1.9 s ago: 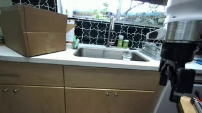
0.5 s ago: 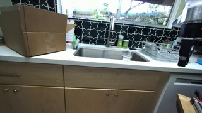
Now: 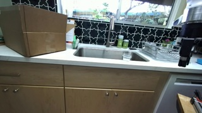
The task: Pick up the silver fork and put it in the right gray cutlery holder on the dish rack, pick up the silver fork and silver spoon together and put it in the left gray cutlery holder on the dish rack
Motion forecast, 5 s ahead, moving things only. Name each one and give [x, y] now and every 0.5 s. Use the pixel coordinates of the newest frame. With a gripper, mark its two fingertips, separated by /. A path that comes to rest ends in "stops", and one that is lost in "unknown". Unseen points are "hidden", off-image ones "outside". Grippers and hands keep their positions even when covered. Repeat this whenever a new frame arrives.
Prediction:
gripper: [184, 65]/[181, 67] [181, 59]/[173, 59] [180, 42]/[169, 41] [176, 39]/[165, 37] [175, 36]/[163, 33] [171, 39]/[160, 35] [169, 41]/[159, 37] [167, 41]/[158, 37] [164, 42]/[156, 38] [160, 44]/[153, 41] [156, 43]/[155, 42]

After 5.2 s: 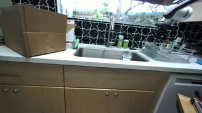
silver fork: [151, 47] [151, 47] [151, 47] [151, 47] [151, 47] [152, 44] [153, 41] [154, 37] [154, 36] [153, 35] [150, 38]
gripper: [156, 42]/[155, 42] [158, 43]/[153, 41] [159, 43]/[151, 40] [157, 44]/[149, 40] [154, 44]/[149, 42] [151, 42]/[151, 41] [152, 41]/[152, 41] [156, 33]/[156, 32] [160, 27]/[160, 27] [157, 30]/[156, 30] [153, 33]/[153, 32]

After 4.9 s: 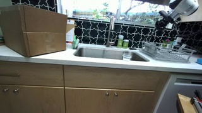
silver fork: [150, 38] [149, 40] [149, 41] [149, 43] stops
gripper: [154, 32]/[154, 32] [152, 36]/[151, 35] [152, 37]/[150, 35] [154, 36]/[149, 31] [154, 36]/[148, 32] [153, 37]/[146, 33] [148, 38]/[141, 35] [145, 39]/[139, 37] [144, 40]/[140, 38] [144, 39]/[143, 39] [144, 39]/[144, 38]

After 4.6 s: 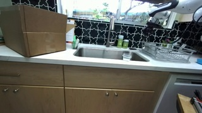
gripper: [144, 39]/[144, 39] [144, 39]/[144, 38] [145, 39]/[144, 39] [146, 40]/[143, 39] [145, 41]/[142, 40] [147, 39]/[141, 37] [147, 40]/[141, 36] [149, 40]/[142, 37] [149, 40]/[142, 37] [147, 41]/[143, 40] [147, 41]/[146, 41]

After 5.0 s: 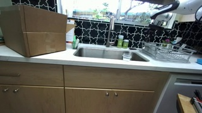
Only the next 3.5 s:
silver fork: [146, 45] [147, 42] [148, 39] [149, 37] [150, 36] [151, 36] [150, 39] [150, 42]
silver spoon: [146, 45] [146, 42] [147, 39] [149, 37] [150, 37] [151, 37] [150, 39] [150, 42]
gripper: [147, 41]/[146, 41] [148, 39]/[147, 39] [148, 34]/[147, 34] [150, 29]/[149, 29] [151, 29]/[150, 29] [151, 32]/[150, 32] [151, 36]/[149, 36] [152, 39]/[149, 39]

